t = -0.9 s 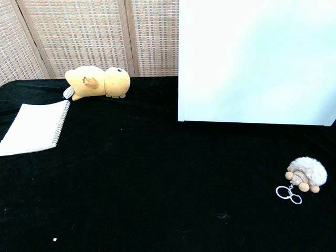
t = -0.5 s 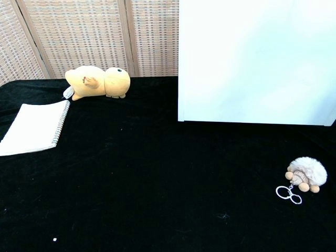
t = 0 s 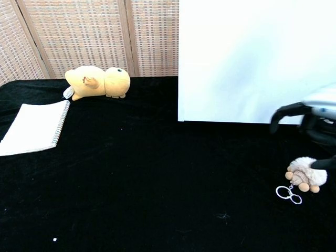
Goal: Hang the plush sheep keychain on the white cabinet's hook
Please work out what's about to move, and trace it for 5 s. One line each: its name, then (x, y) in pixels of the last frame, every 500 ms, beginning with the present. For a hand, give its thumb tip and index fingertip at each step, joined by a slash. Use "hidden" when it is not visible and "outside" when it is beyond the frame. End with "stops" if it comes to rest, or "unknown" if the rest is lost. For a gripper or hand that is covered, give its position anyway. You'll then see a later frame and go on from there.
plush sheep keychain: (304, 177) (304, 177) (304, 177) (304, 177) (304, 177) (304, 177) (304, 177) (304, 177) (304, 177) (300, 181) (260, 160)
right robot hand: (312, 166)/(273, 132) (272, 171)/(256, 159) (277, 189)/(268, 182) (278, 184)/(272, 181) (280, 187)/(275, 183) (278, 189)/(274, 184) (279, 190)/(274, 185) (279, 191)/(277, 187) (278, 192)/(277, 189) (271, 182)/(271, 179) (272, 130)/(272, 126)

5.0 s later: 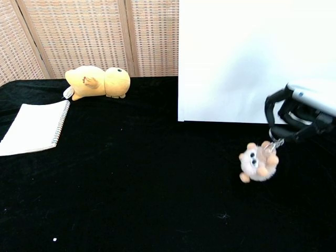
plush sheep keychain: (260, 160) (286, 99) (335, 38) (332, 25) (306, 28) (305, 30) (309, 29) (287, 36) (282, 41) (282, 42) (284, 43)
right robot hand: (272, 130)/(272, 126) (305, 54)/(304, 50) outside outside outside outside outside outside outside outside outside

